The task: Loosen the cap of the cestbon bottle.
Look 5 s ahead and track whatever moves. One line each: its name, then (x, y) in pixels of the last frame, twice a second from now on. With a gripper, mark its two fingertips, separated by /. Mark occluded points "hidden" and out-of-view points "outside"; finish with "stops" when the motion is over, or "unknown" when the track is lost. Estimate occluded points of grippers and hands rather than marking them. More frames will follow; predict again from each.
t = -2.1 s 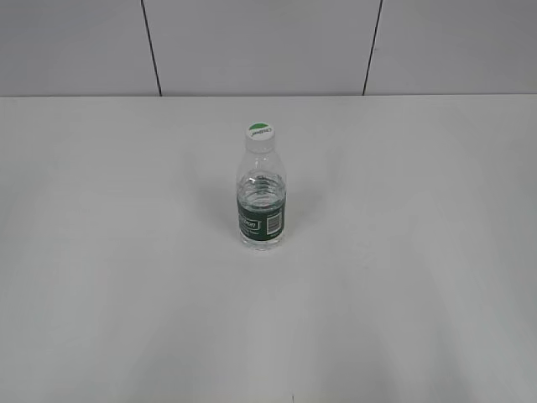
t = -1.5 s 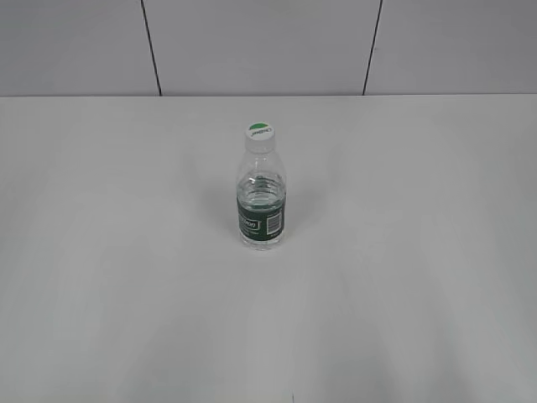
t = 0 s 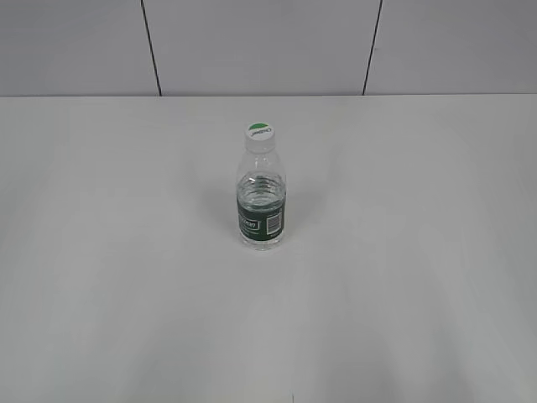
robot's left gripper: outside outside outside outside outside outside outside (6, 64)/(42, 72) (16, 74)/(51, 82) (34, 92)/(68, 99) (72, 119)/(101, 130)

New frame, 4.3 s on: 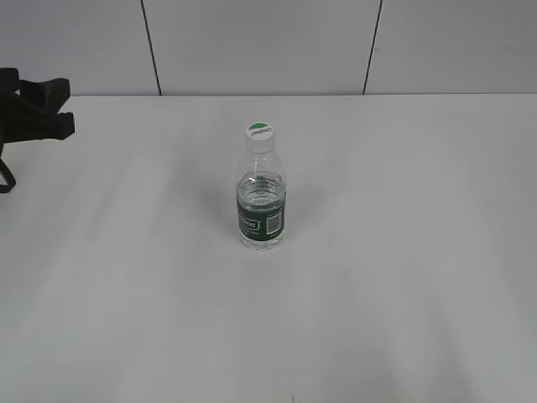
robot's left gripper: (26, 82)/(61, 89) (40, 92)/(73, 100) (98, 135)/(126, 148) (135, 149)/(167, 174) (168, 155)/(192, 182) (203, 175)/(217, 202) (219, 180)/(227, 208) (239, 186)/(244, 216) (265, 195)/(269, 226) (275, 192)/(281, 223) (275, 193)/(281, 215)

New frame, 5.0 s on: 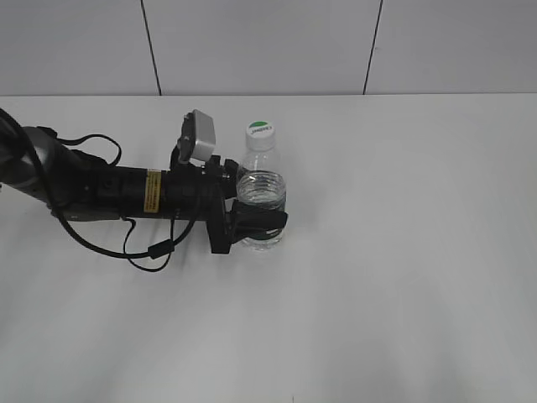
robot's right gripper: outside outside outside outside outside outside (479, 142)/(510, 122) (344, 88)/(374, 70) (265, 122)/(293, 102) (247, 154)/(274, 134) (248, 154)/(274, 136)

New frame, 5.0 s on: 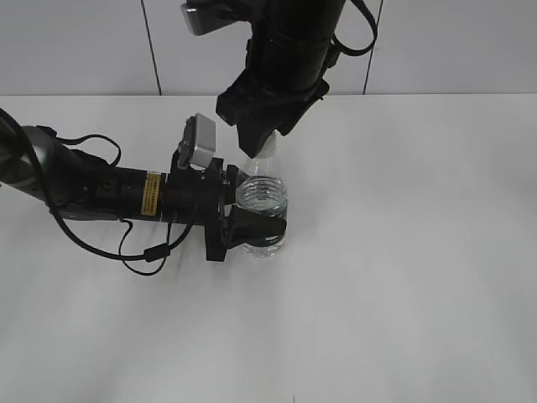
robot's right gripper: (248, 154)/(274, 136) (249, 159)/(272, 142) (249, 146)/(265, 133) (257, 148)/(257, 129) (263, 148)/(251, 129) (260, 151)/(247, 115) (232, 145)/(264, 123) (235, 138)/(274, 125) (235, 147)/(273, 134) (241, 147)/(263, 139) (249, 153)/(253, 134)

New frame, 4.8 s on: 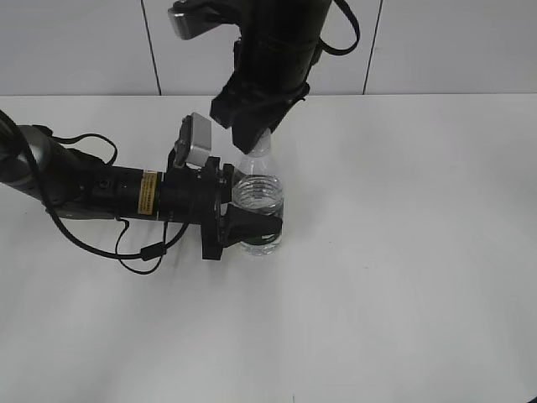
white and green bottle cap: (256, 137) (256, 137) (256, 136) (256, 136) (256, 135) (256, 134) (257, 134) (257, 134) (256, 131) (260, 113) (268, 88)
robot's right gripper: (244, 150)/(259, 136) (255, 154)/(248, 134) (259, 152)/(243, 134) (249, 159)/(235, 125) (237, 135)/(268, 112) (240, 133)/(275, 121) (238, 142)/(274, 131) (243, 142)/(264, 134) (256, 146)/(248, 127) (259, 143)/(246, 125) (264, 105)/(253, 83)

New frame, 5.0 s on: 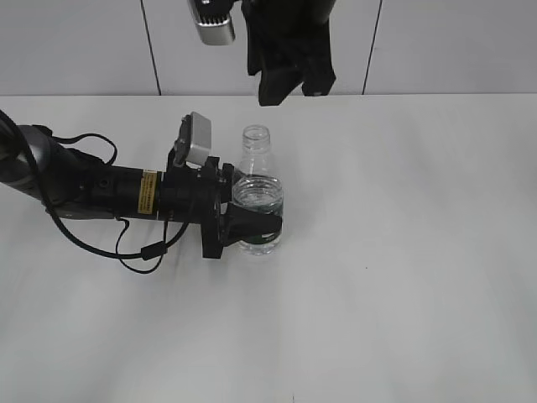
clear water bottle with green label: (258, 197) (258, 197) (258, 197) (258, 197) (258, 197) (255, 196) (251, 195) (248, 194) (240, 189) (236, 187) (236, 187)
white and green bottle cap: (268, 86) (289, 78) (331, 125) (373, 172) (415, 219) (411, 221) (407, 222) stops
robot's left gripper: (272, 199)/(276, 220) (272, 199)/(276, 220) (272, 199)/(276, 220) (272, 198)/(276, 219) (272, 197)/(276, 219) (272, 197)/(276, 219) (272, 197)/(276, 219) (264, 195)/(267, 217) (231, 187)/(234, 214) (189, 199)/(189, 223) (124, 130)/(144, 148)
robot's right gripper: (266, 104)/(256, 82) (285, 94)/(290, 73) (385, 77)/(404, 67) (403, 158)/(421, 152) (399, 227)/(417, 221) (389, 228)/(409, 225) (378, 232)/(416, 226) (381, 227)/(419, 219) (385, 195)/(424, 187) (390, 167)/(431, 160) (393, 97)/(436, 90)

